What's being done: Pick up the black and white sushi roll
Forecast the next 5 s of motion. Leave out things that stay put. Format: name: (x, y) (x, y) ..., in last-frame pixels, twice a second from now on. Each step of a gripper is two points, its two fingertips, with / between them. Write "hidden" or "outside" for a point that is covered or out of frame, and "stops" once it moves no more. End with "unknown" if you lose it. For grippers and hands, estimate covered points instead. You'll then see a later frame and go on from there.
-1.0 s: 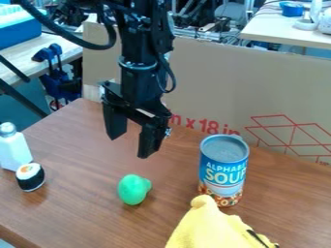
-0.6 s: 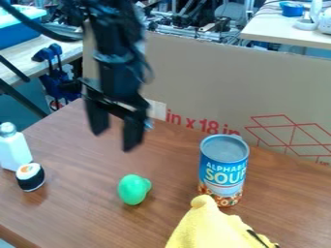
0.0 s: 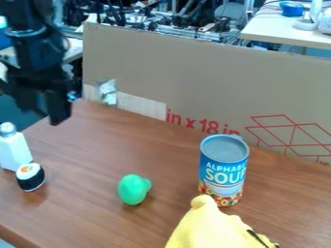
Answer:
black and white sushi roll: (31, 177) (31, 177) (31, 177) (31, 177) (31, 177) (30, 177) (35, 171) (52, 154) (68, 137) (121, 144) (154, 154)
black robot gripper: (27, 108)/(57, 123) (9, 133)/(39, 148) (7, 144)/(37, 158) (6, 154)/(36, 169) (5, 165)/(34, 180) (10, 174)/(38, 187) (21, 174)/(46, 184) (41, 159)/(62, 166) (61, 144)/(78, 149) (112, 150)/(131, 154) (145, 159)/(165, 163)

